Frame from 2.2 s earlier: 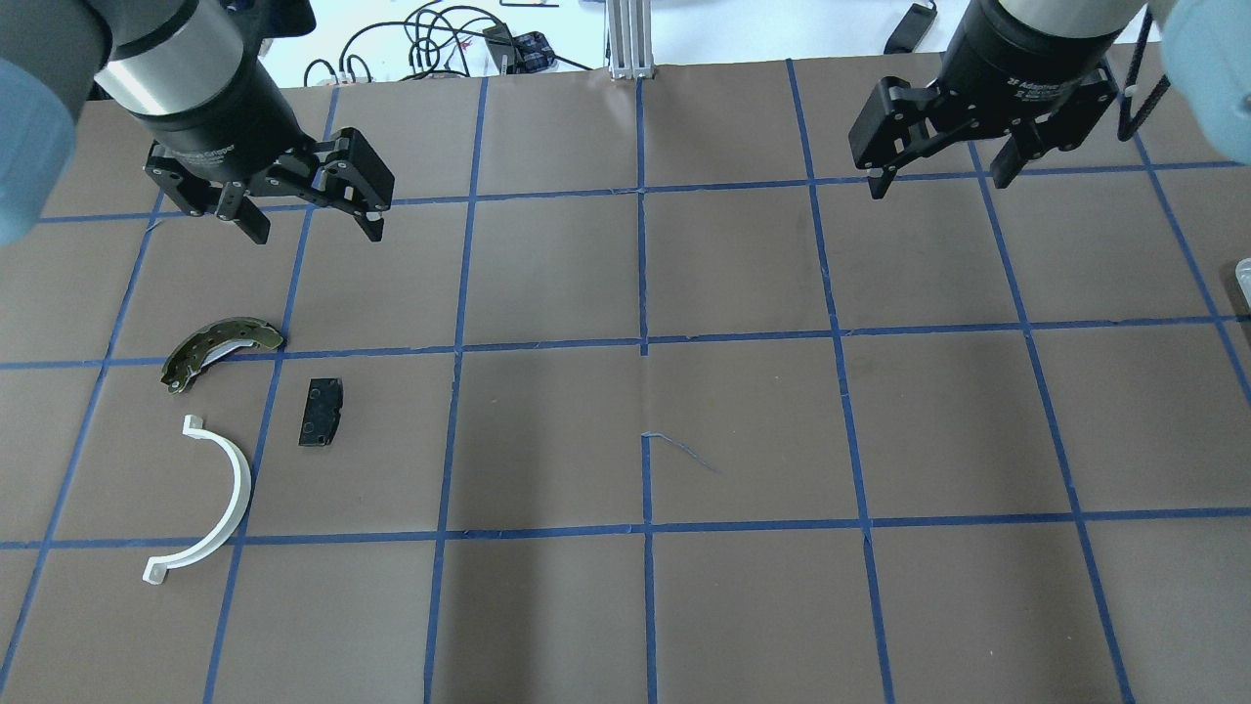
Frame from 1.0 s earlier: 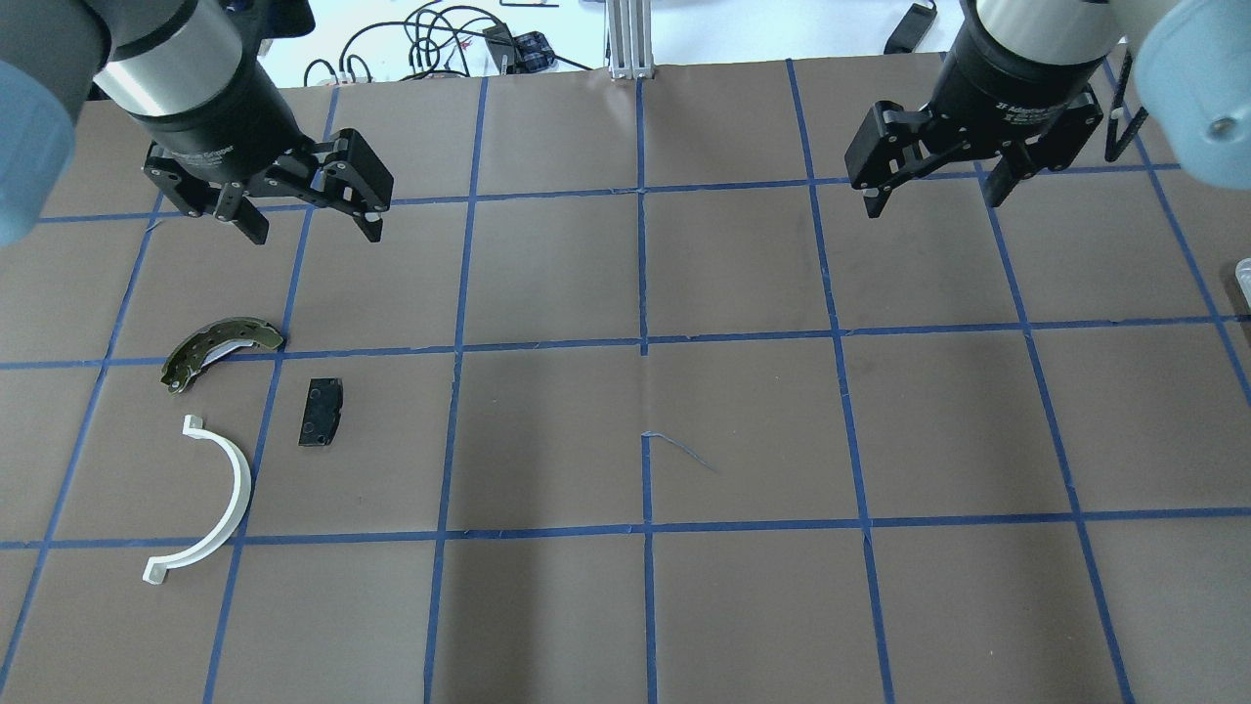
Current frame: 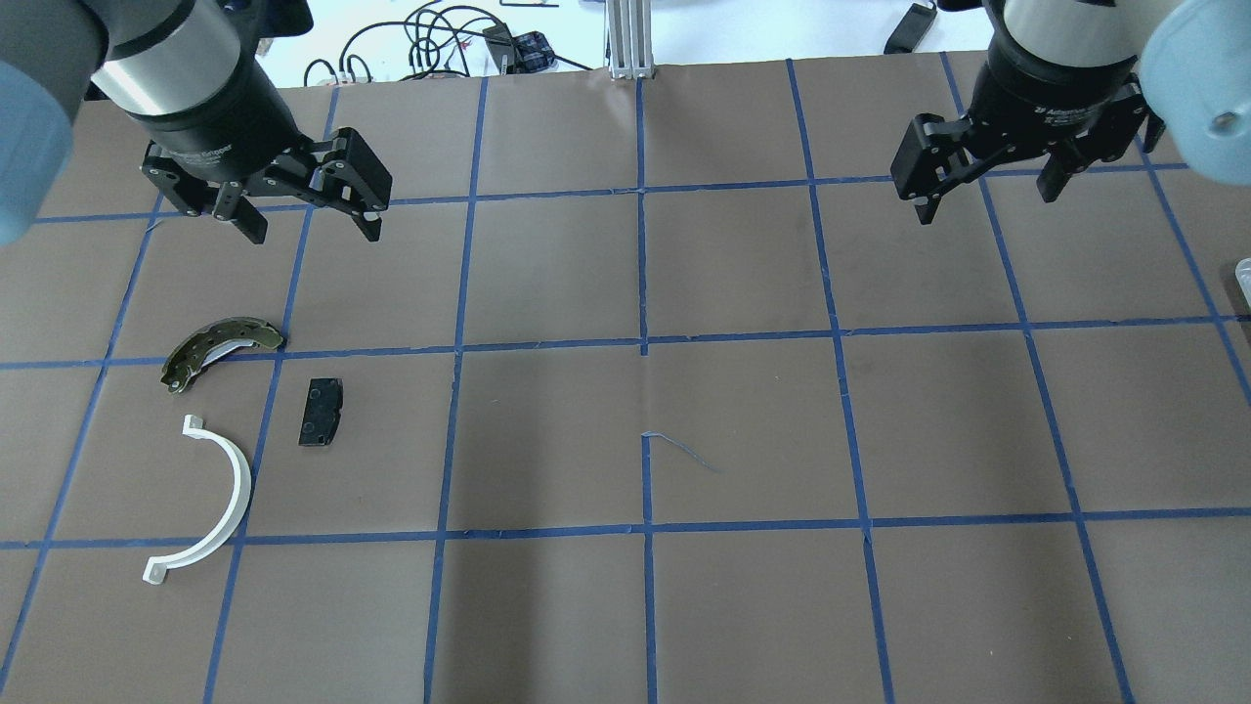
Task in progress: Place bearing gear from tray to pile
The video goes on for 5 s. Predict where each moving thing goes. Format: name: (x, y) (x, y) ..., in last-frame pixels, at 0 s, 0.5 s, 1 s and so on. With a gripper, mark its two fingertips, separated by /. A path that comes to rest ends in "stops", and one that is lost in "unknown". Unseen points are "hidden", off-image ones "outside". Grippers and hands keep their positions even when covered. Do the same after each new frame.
robot's right gripper: (928, 213)/(1043, 194) (1037, 196)/(1152, 187) (1217, 216)/outside outside outside outside outside outside outside outside outside

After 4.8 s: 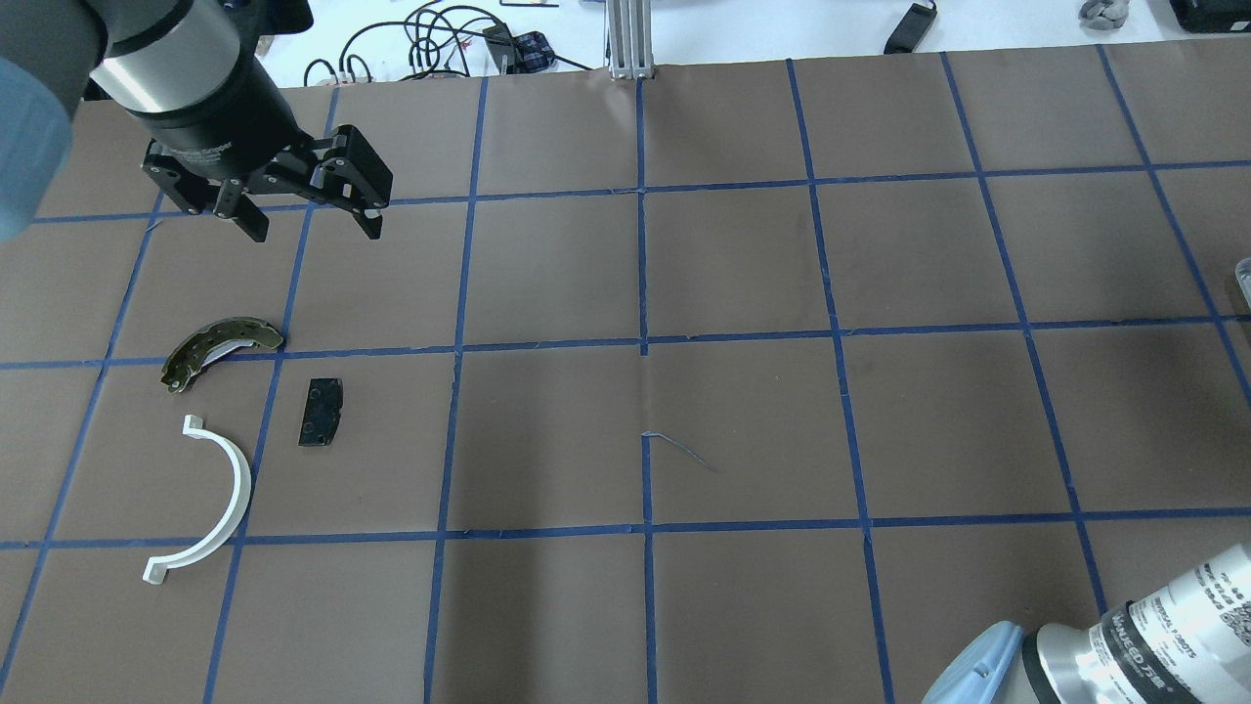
small black bearing gear: hidden hidden hidden hidden hidden hidden (1152, 245) (936, 280) (756, 326) (649, 376) (635, 379)
robot's right gripper: outside outside outside outside outside outside (1159, 240)/(1179, 236) (936, 277)/(957, 277) (753, 326)/(774, 327) (643, 383)/(663, 386) (618, 388)/(643, 392)

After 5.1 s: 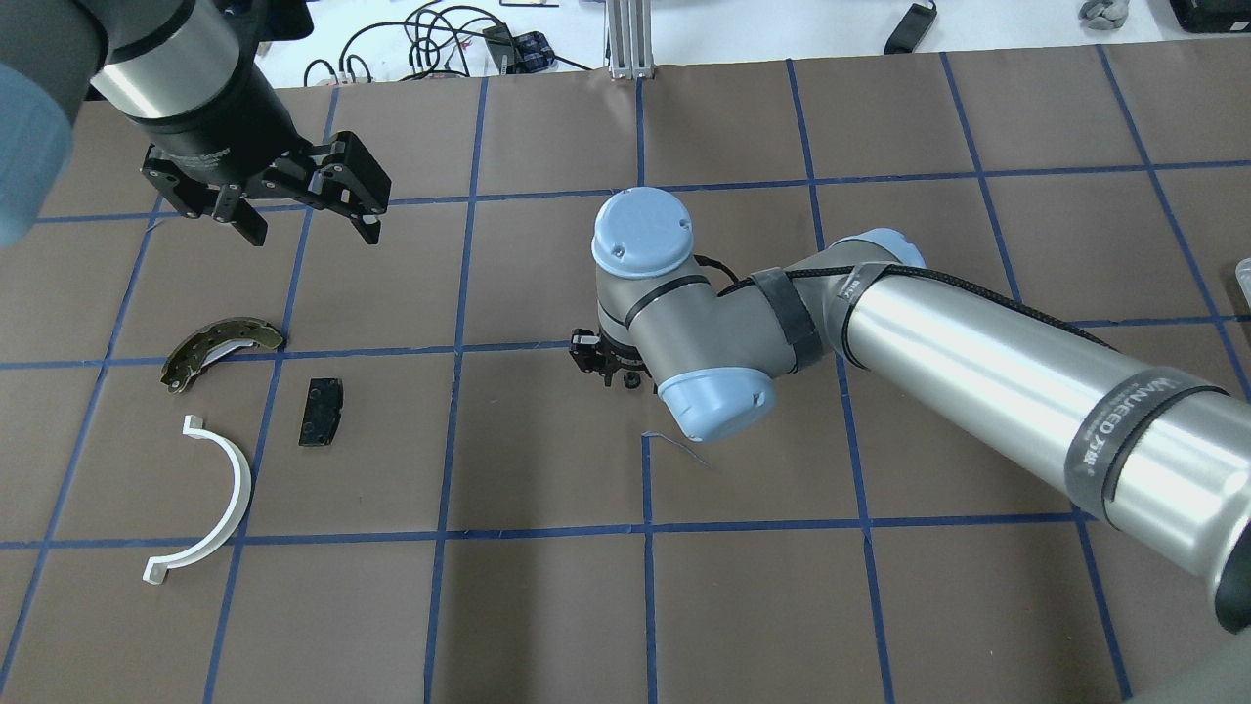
robot's left gripper: (269, 237)/(372, 235) (279, 243)/(381, 240) (366, 290)/(453, 283) (471, 341)/(547, 332) (539, 357)/(609, 347) (574, 368)/(642, 359) (579, 371)/(646, 363) (583, 373)/(650, 367) (592, 376)/(657, 372) (612, 376)/(641, 374) (616, 367)/(633, 366)
robot's right gripper: (618, 379)/(653, 384) (735, 305)/(813, 304) (964, 269)/(1044, 247) (1204, 301)/outside outside outside outside outside outside outside outside

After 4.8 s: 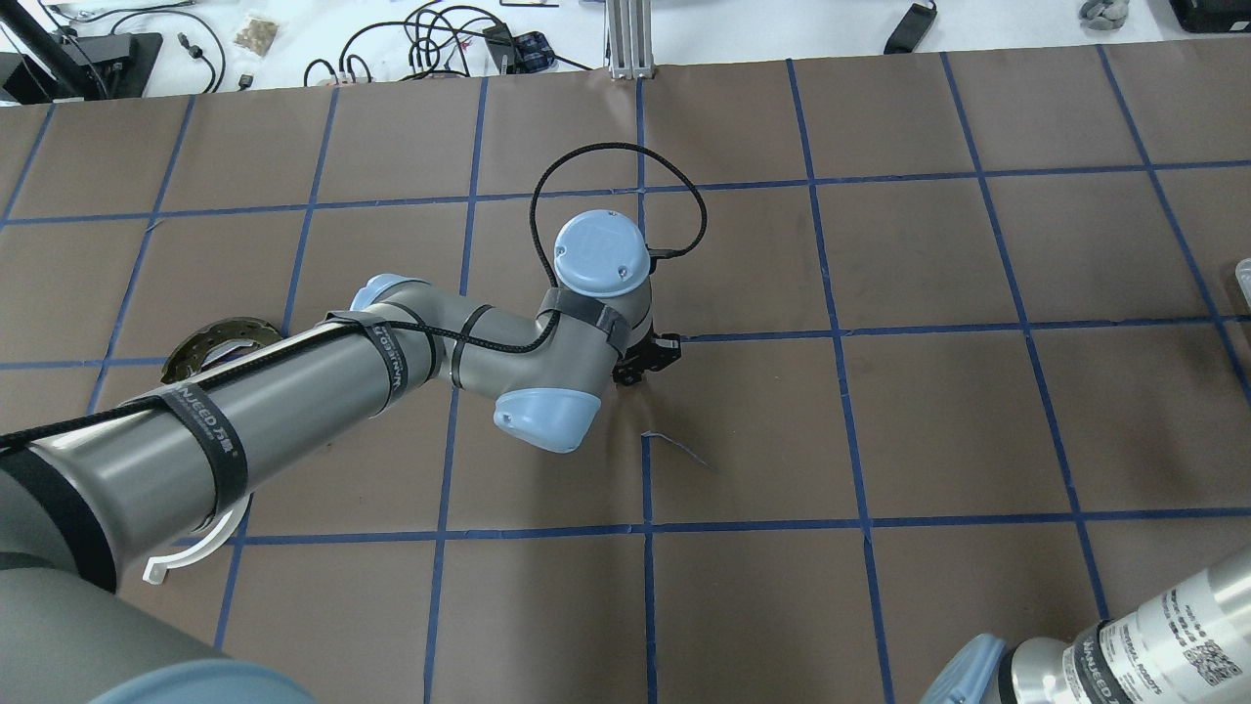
small black bearing gear: (629, 375) (589, 354) hidden (414, 352) (323, 355) (274, 374) (274, 390) (278, 396) (283, 401) stops
robot's left gripper: (617, 372)/(636, 371) (585, 350)/(602, 349) (500, 340)/(518, 341) (406, 346)/(424, 349) (312, 348)/(331, 350) (268, 372)/(286, 372) (265, 388)/(282, 388) (248, 388)/(298, 386) (247, 372)/(317, 369) (276, 334)/(350, 330) (269, 303)/(355, 297)
robot's right gripper: outside outside outside outside outside outside outside outside outside (1216, 285)/(1222, 272) (989, 275)/(1001, 264)

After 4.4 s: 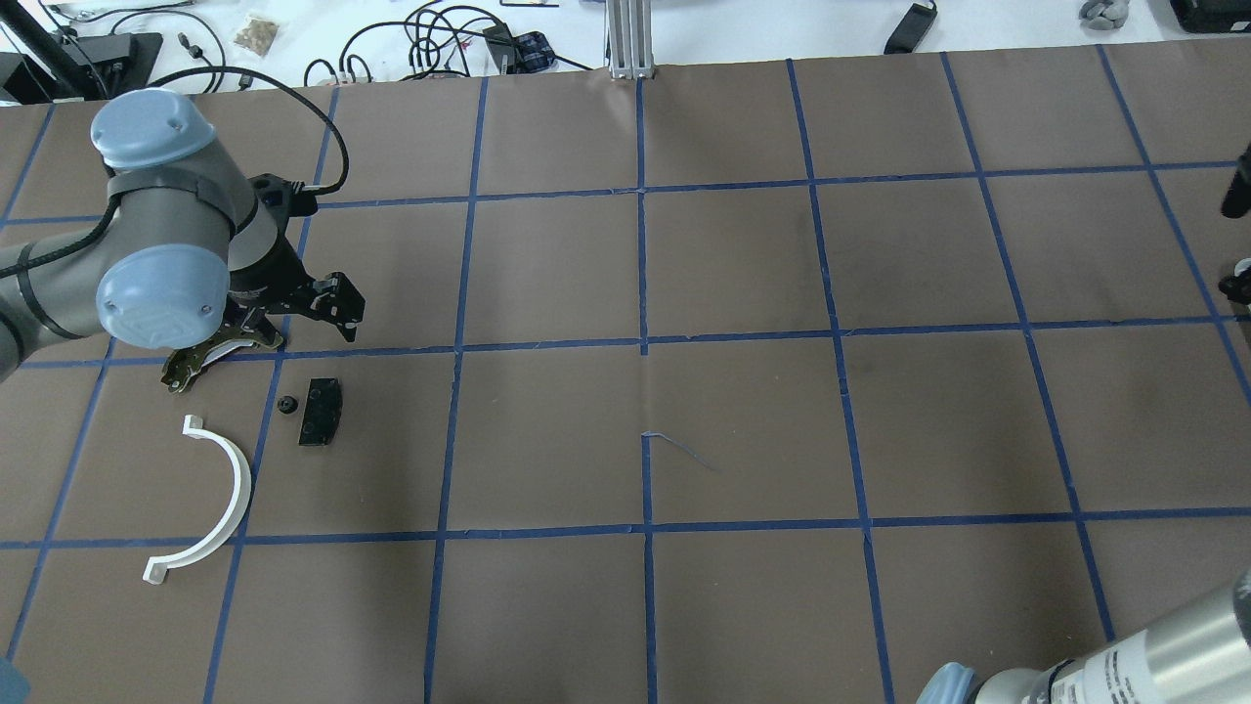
small black bearing gear: hidden hidden hidden (645, 374) (630, 401) (623, 413) stops
robot's left gripper: (274, 339)/(348, 336) (265, 308)/(349, 302) (294, 284)/(390, 282) (291, 285)/(392, 284) (309, 280)/(410, 270) (303, 260)/(404, 249) (319, 274)/(417, 264) (404, 318)/(487, 312) (507, 363)/(581, 351) (570, 385)/(641, 377) (580, 397)/(649, 391)
robot's right gripper: (1246, 295)/outside (1027, 272)/(1038, 260) (795, 309)/(810, 302) (650, 372)/(667, 368) (614, 401)/(633, 398) (629, 338)/(695, 326) (751, 223)/(829, 197) (818, 158)/(914, 128) (851, 149)/(957, 129) (885, 155)/(994, 144) (894, 159)/(1004, 153)

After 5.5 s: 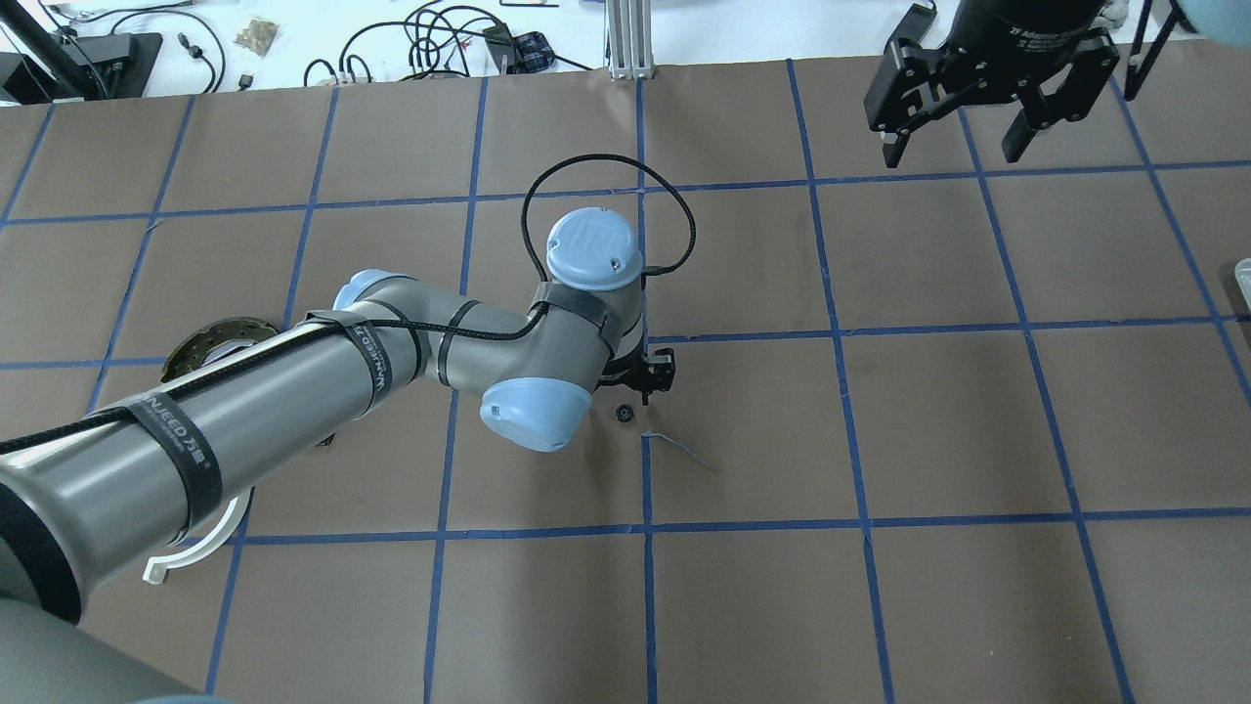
small black bearing gear: (623, 413) (620, 414) (618, 411) (553, 396) (470, 378) (387, 361) (295, 403) (257, 428) (257, 435) (275, 433) (278, 432)
robot's left gripper: (587, 400)/(643, 395) (603, 403)/(630, 401) (613, 399)/(623, 398) (605, 387)/(615, 387) (505, 360)/(515, 361) (385, 348)/(395, 348) (294, 389)/(304, 389) (255, 420)/(265, 420) (260, 421)/(268, 421) (255, 423)/(281, 423) (233, 380)/(302, 380)

